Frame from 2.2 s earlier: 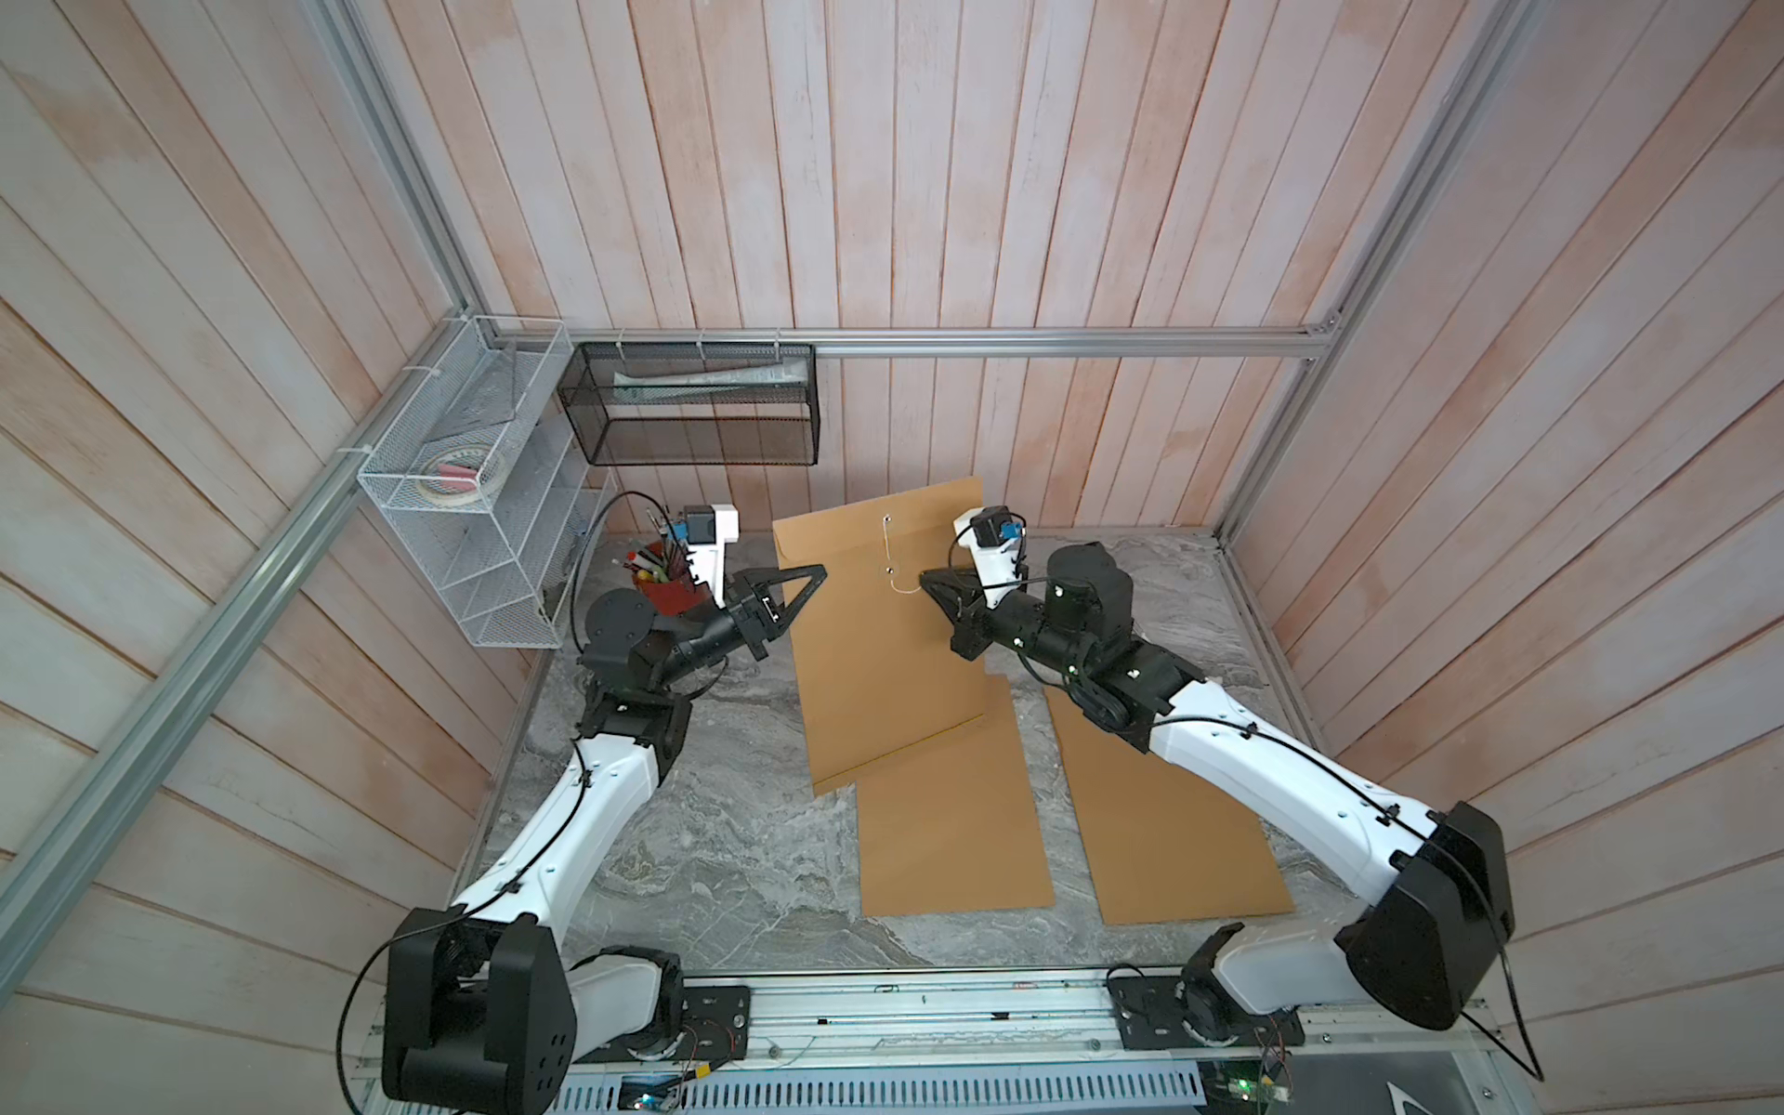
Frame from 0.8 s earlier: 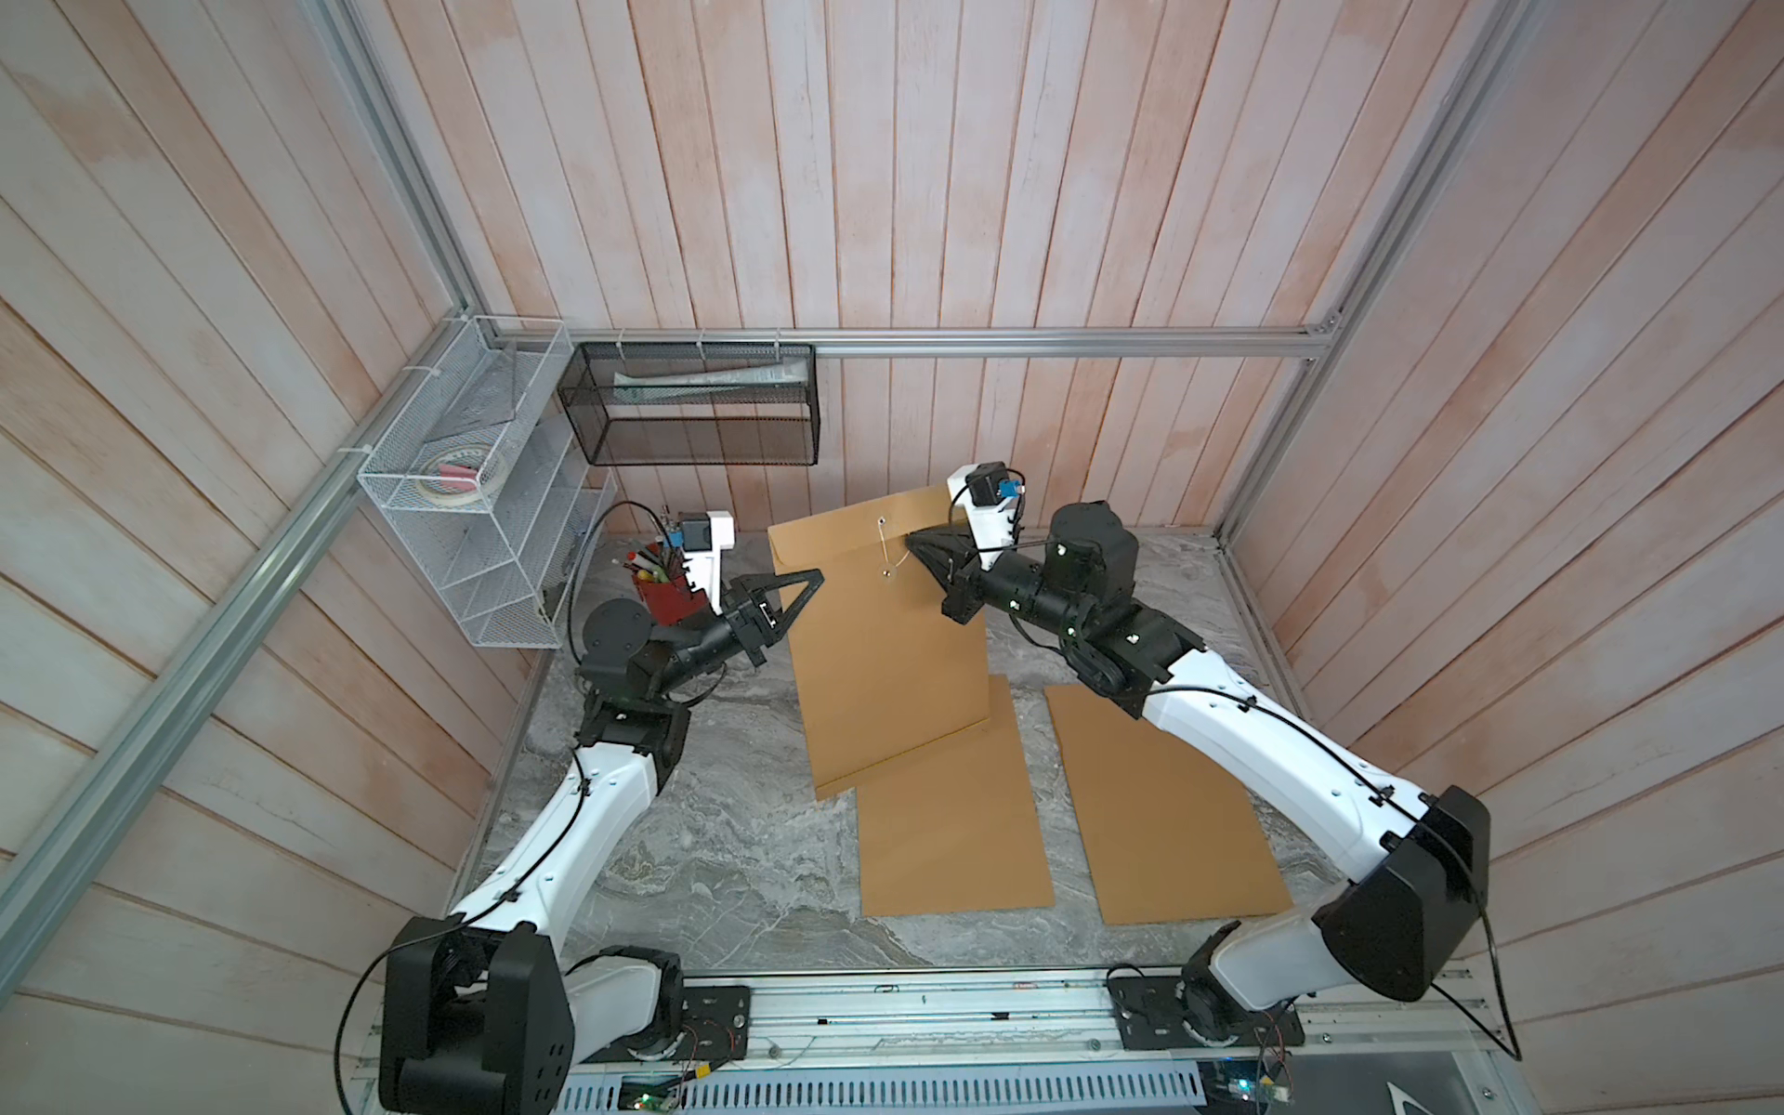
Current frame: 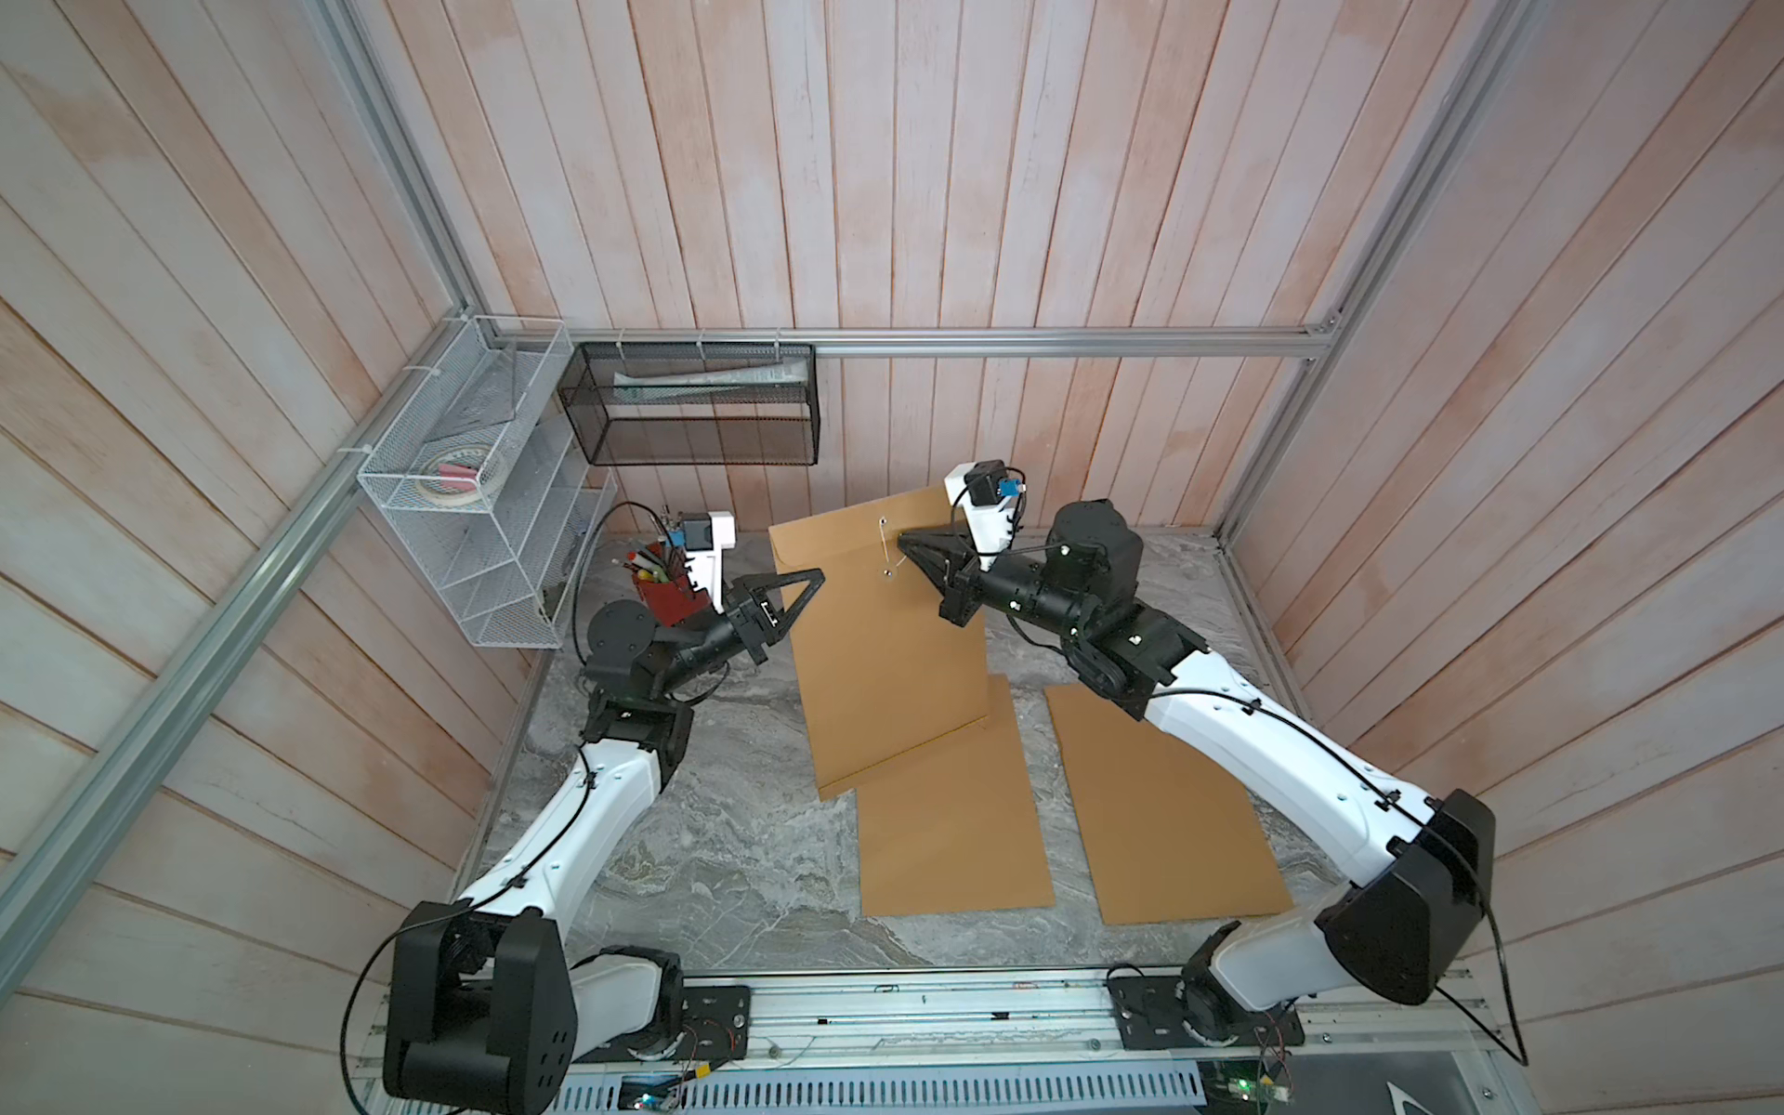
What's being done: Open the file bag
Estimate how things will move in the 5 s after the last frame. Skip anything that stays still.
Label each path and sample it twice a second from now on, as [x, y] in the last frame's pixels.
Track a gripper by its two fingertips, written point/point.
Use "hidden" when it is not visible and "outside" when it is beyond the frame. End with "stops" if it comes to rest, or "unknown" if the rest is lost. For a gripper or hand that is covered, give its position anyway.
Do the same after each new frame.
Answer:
brown paper file bag: [886, 630] [889, 633] [889, 633] [885, 623] [880, 610] [872, 593] [868, 584] [863, 577] [865, 582] [870, 596] [876, 613]
robot's left gripper: [820, 575]/[821, 575] [823, 577]/[823, 577] [823, 576]/[824, 577] [823, 573]/[823, 573] [811, 555]/[812, 556] [804, 539]/[804, 539] [798, 535]/[799, 535] [796, 534]/[796, 534] [795, 536]/[796, 536] [800, 548]/[800, 548] [807, 561]/[808, 562]
robot's right gripper: [899, 541]/[900, 541] [868, 535]/[868, 535] [834, 553]/[834, 553] [825, 563]/[825, 562] [833, 588]/[834, 587] [845, 598]/[845, 598] [879, 594]/[880, 594] [915, 577]/[915, 577] [947, 560]/[948, 559] [957, 523]/[958, 523] [946, 505]/[946, 505]

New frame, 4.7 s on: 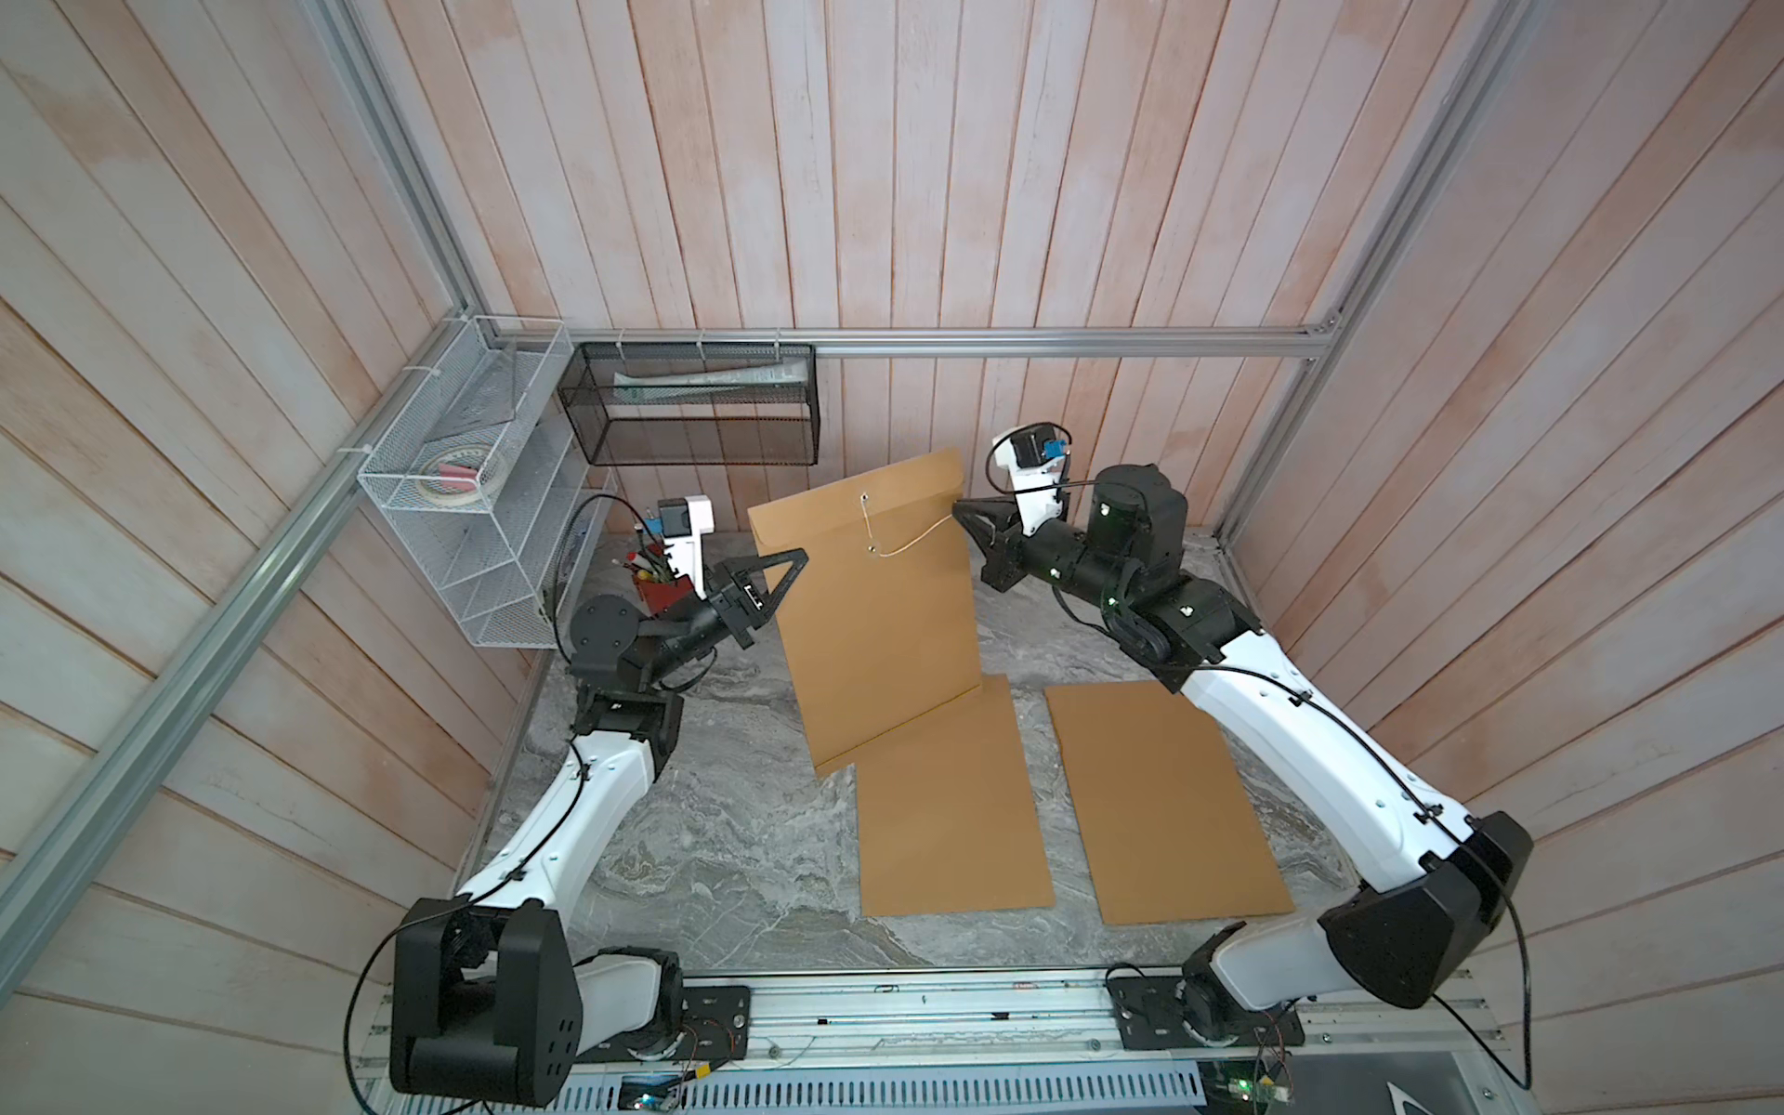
brown paper file bag: [873, 602] [878, 620] [884, 632] [890, 640] [892, 642] [891, 637] [880, 618] [870, 605] [866, 590] stops
robot's left gripper: [803, 554]/[804, 555] [810, 570]/[811, 570] [820, 576]/[820, 577] [828, 582]/[829, 583] [830, 582]/[830, 583] [827, 580]/[828, 580] [811, 567]/[811, 568] [801, 554]/[801, 555] [797, 545]/[798, 545] stops
robot's right gripper: [954, 508]/[955, 508] [938, 492]/[938, 492] [917, 478]/[918, 478] [897, 474]/[898, 473] [851, 472]/[852, 471] [806, 483]/[806, 483] [803, 522]/[804, 522] [834, 566]/[835, 566] [849, 615]/[849, 614] [865, 624]/[865, 624] [858, 600]/[866, 593]

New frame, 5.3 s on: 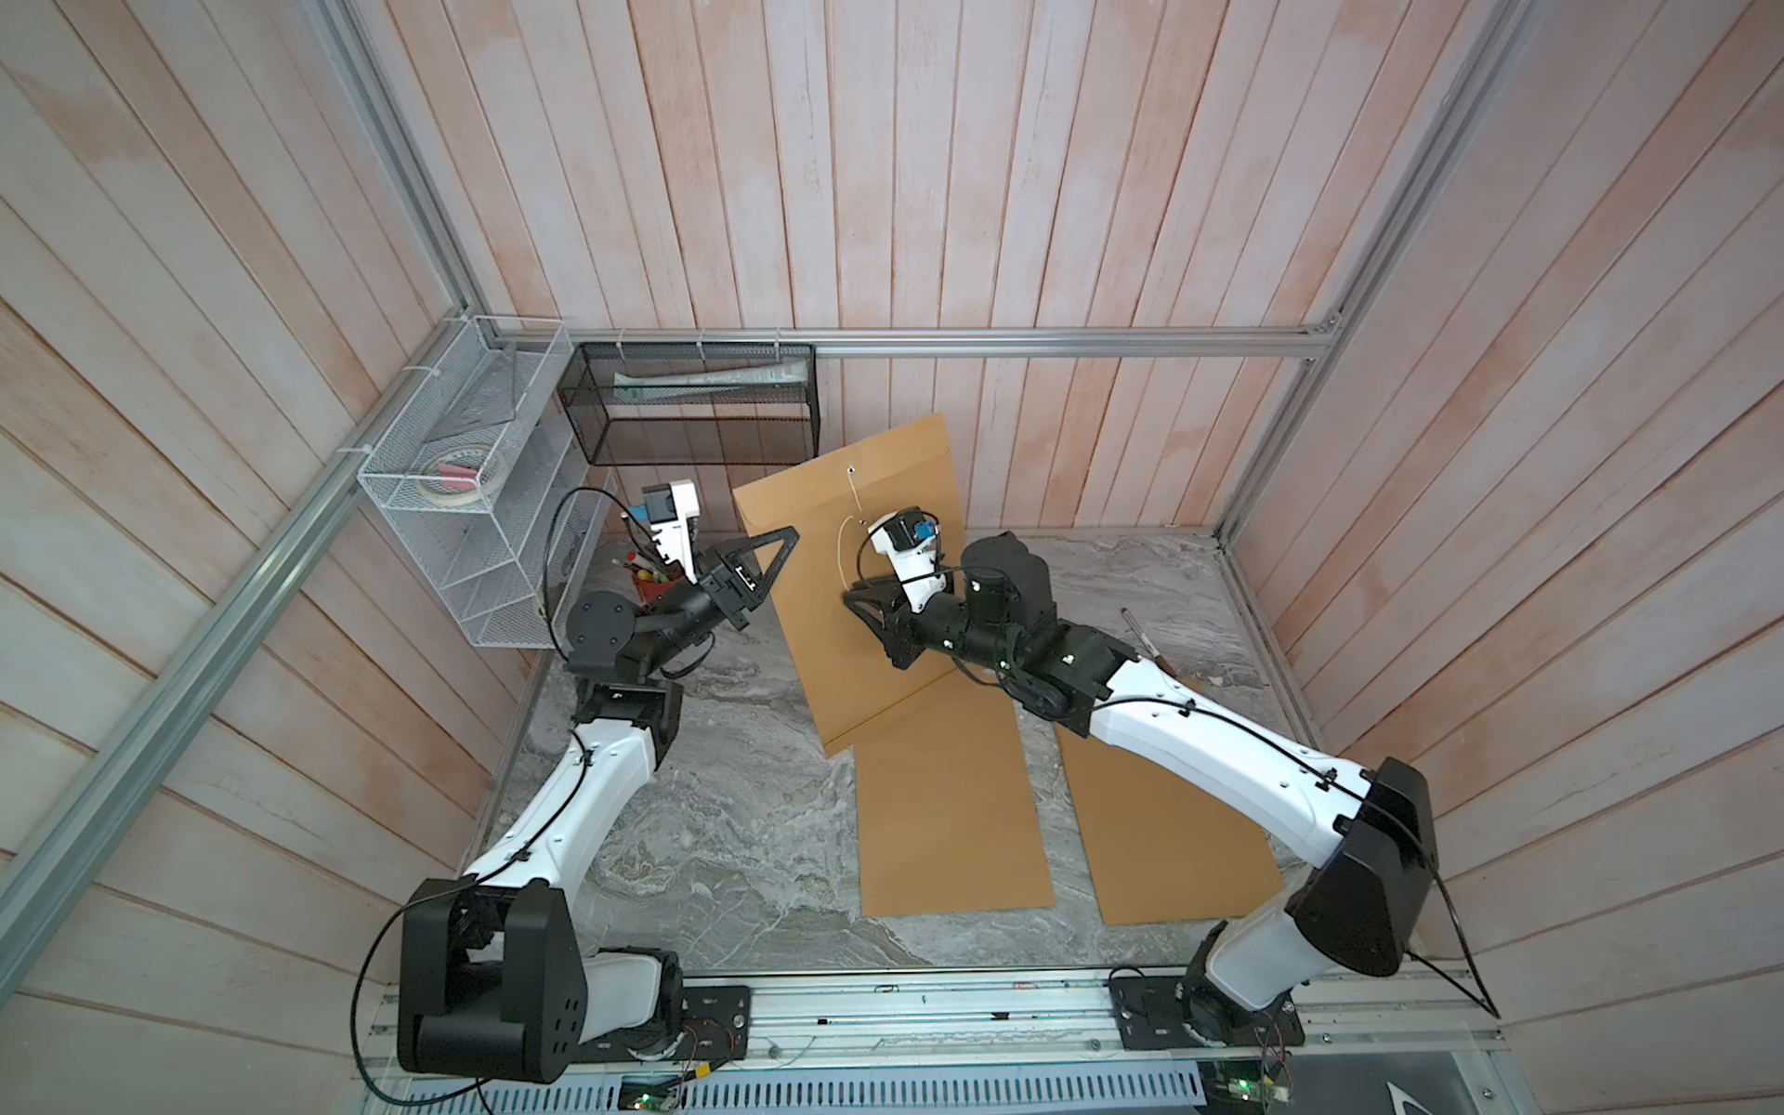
brown paper file bag: [861, 577] [853, 569] [846, 558] [838, 548] [836, 547] [838, 550] [843, 554] stops
robot's right gripper: [845, 597]/[854, 590] [838, 604]/[849, 595] [836, 589]/[848, 580] [830, 583]/[840, 576] [831, 571]/[832, 571] [834, 589]/[834, 589] [849, 601]/[850, 601] [866, 605]/[866, 605] [880, 609]/[880, 608] [896, 624]/[896, 623] [890, 611]/[906, 600]

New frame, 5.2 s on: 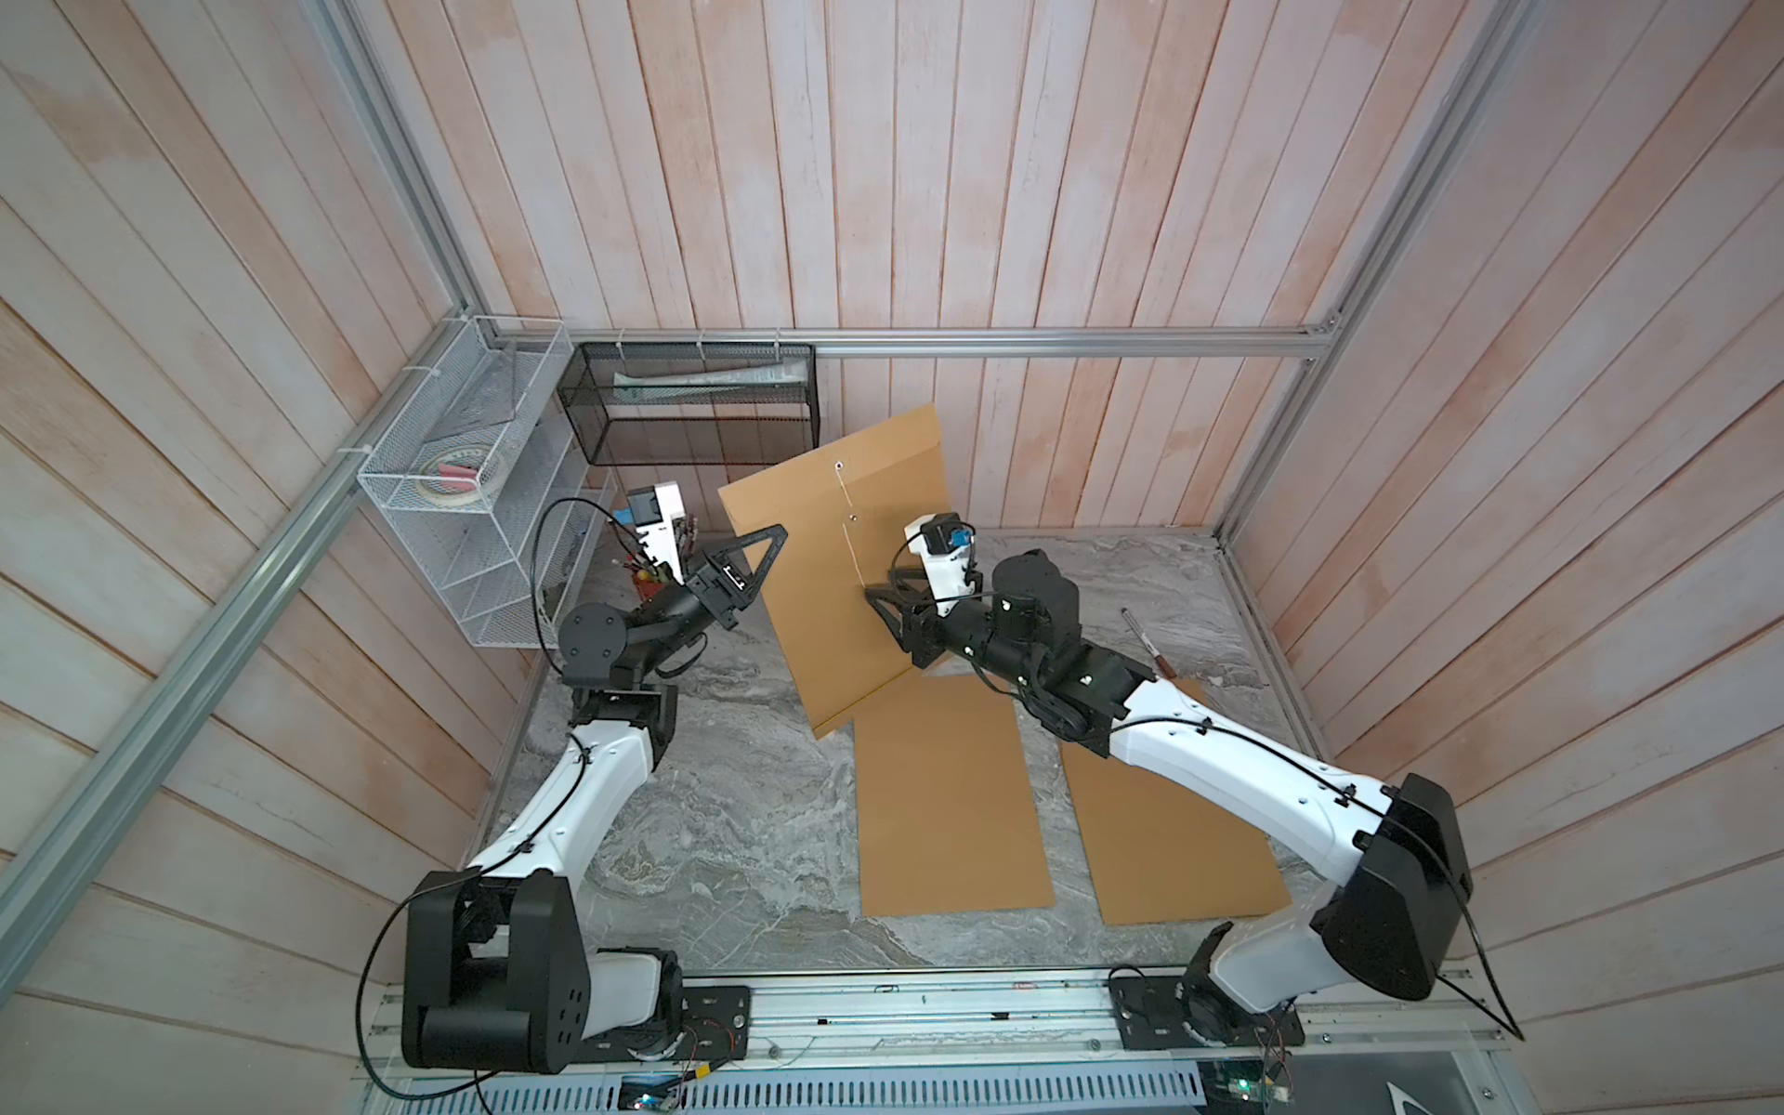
brown paper file bag: [847, 563] [839, 553] [831, 542] [829, 539] [834, 547] [840, 560] [847, 573] [853, 587] [856, 596] [861, 610] [864, 624]
robot's left gripper: [782, 530]/[782, 530] [781, 533]/[781, 533] [782, 537]/[782, 538] [782, 537]/[782, 538] [782, 535]/[783, 536] [781, 534]/[781, 535] [785, 540]/[785, 541] [788, 550]/[789, 551] [789, 555]/[789, 556] [798, 565]/[798, 565] [800, 569]/[800, 569]
robot's right gripper: [868, 593]/[890, 577] [845, 586]/[869, 569] [831, 572]/[849, 559] [834, 567]/[837, 565] [849, 587]/[850, 587] [883, 577]/[883, 577] [904, 541]/[905, 540] [902, 510]/[903, 510] [881, 502]/[882, 501] [867, 489]/[867, 489] [862, 521]/[872, 513]

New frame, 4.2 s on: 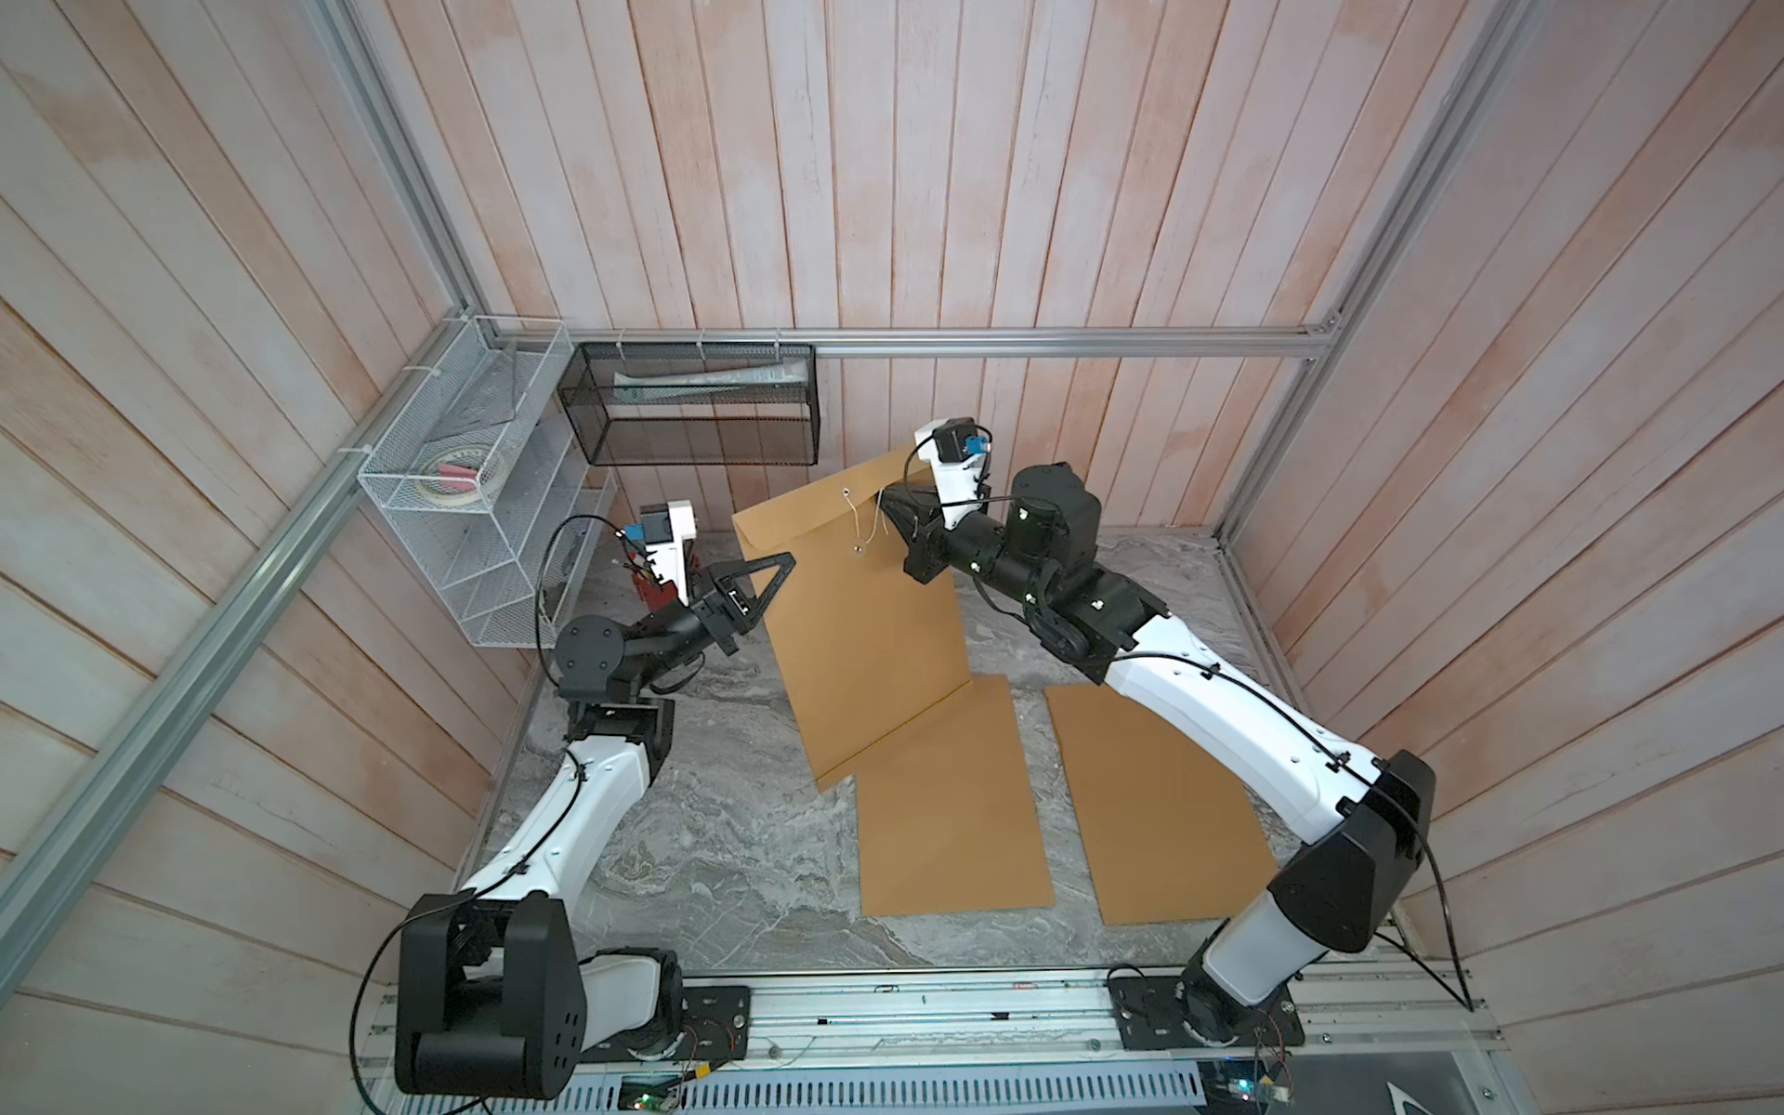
brown paper file bag: [859, 602] [862, 616] [864, 618] [866, 610] [874, 621] [888, 644] [894, 656] [897, 658] [903, 655] stops
robot's left gripper: [791, 558]/[791, 559] [799, 567]/[800, 567] [800, 569]/[800, 569] [802, 569]/[802, 569] [805, 573]/[806, 574] [824, 592]/[824, 593] [830, 604]/[830, 605] [831, 609]/[831, 610] [831, 607]/[832, 611] [820, 575]/[823, 593] [821, 545]/[823, 563]
robot's right gripper: [876, 496]/[877, 495] [860, 494]/[861, 494] [886, 557]/[906, 541] [950, 571]/[985, 550] [960, 558]/[997, 536] [949, 530]/[985, 504] [964, 541]/[986, 512] [969, 551]/[979, 530] [980, 543]/[980, 542] stops

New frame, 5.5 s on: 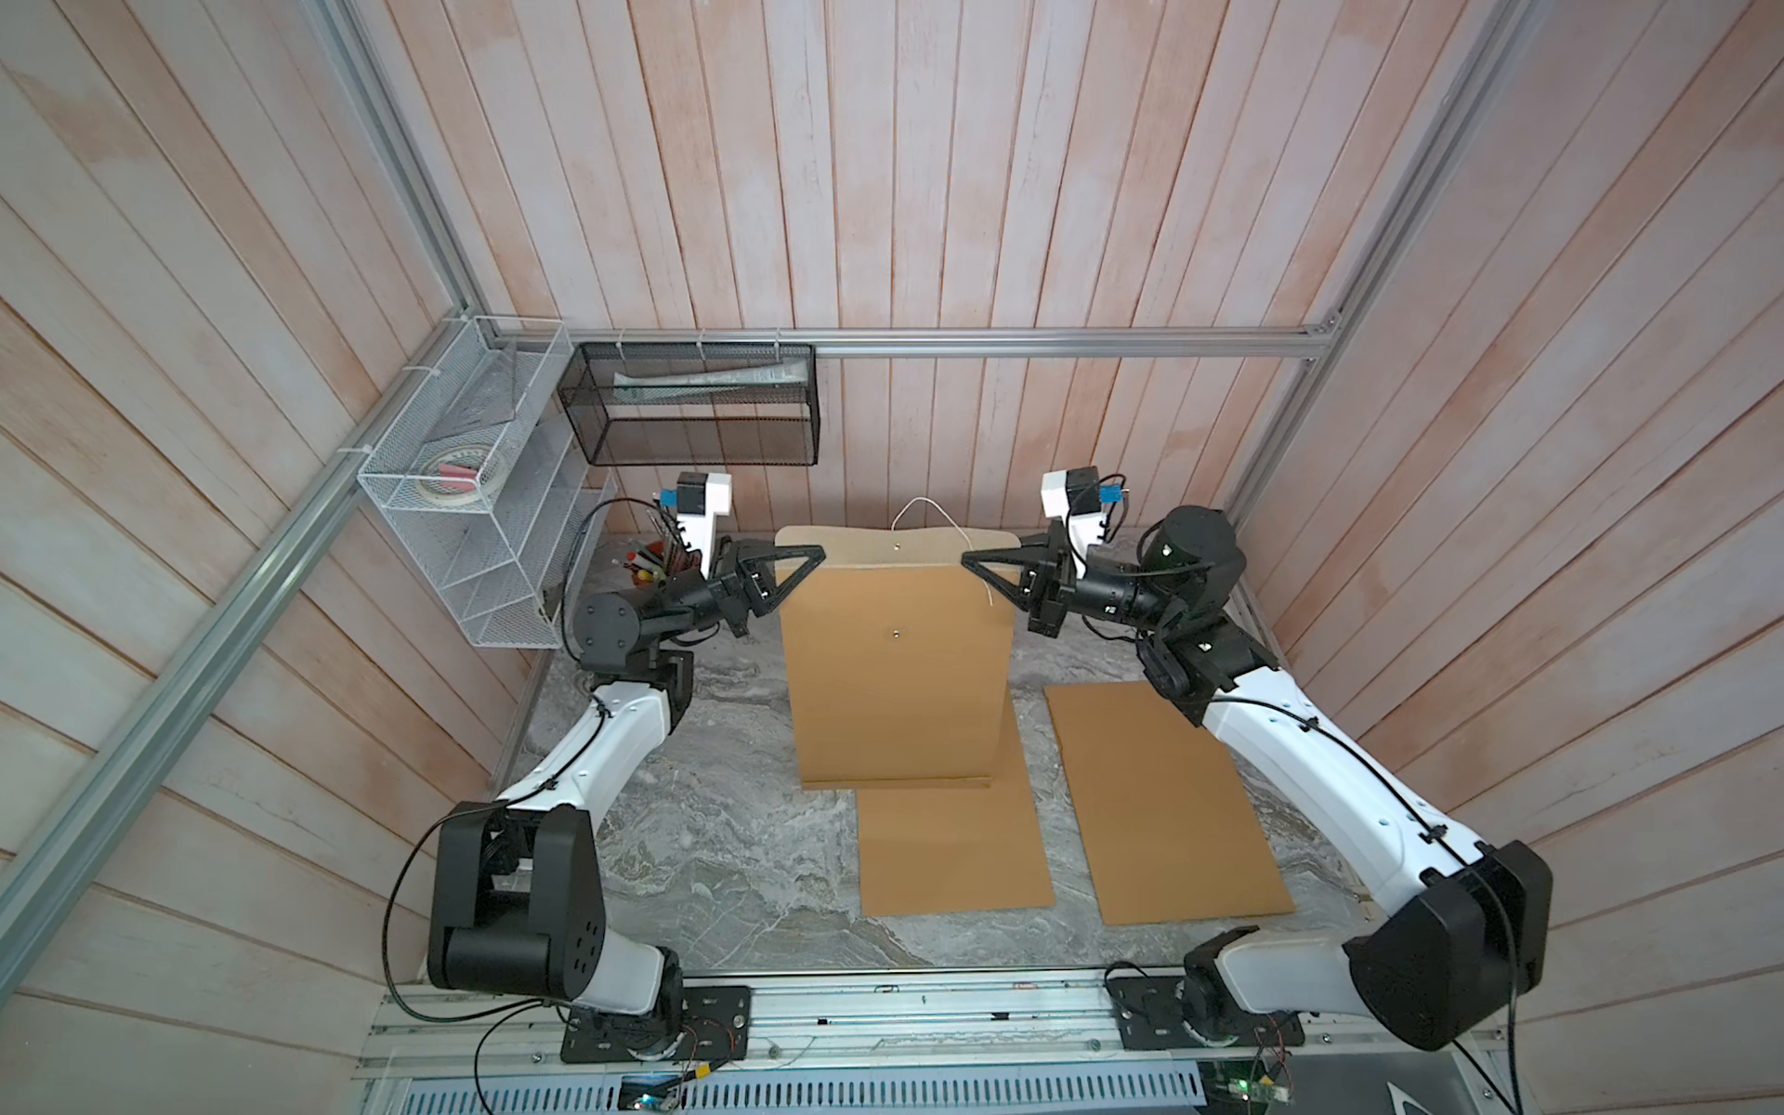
brown paper file bag: [895, 652] [886, 637] [884, 641] [884, 642] [886, 654] [821, 704] [787, 711] [764, 735] [750, 766] [748, 779] [747, 786]
robot's left gripper: [821, 551]/[821, 552] [803, 537]/[803, 537] [795, 530]/[795, 530] [754, 527]/[758, 538] [703, 539]/[718, 550] [703, 554]/[719, 564] [707, 570]/[723, 580] stops
robot's right gripper: [964, 557]/[964, 556] [963, 595]/[969, 568] [958, 613]/[959, 609] [956, 607]/[956, 606] [942, 601]/[943, 601] [874, 636]/[875, 636] [839, 645]/[839, 645] [821, 669]/[821, 669] [805, 698]/[806, 698] [801, 713]/[804, 714] [803, 713]/[821, 724]

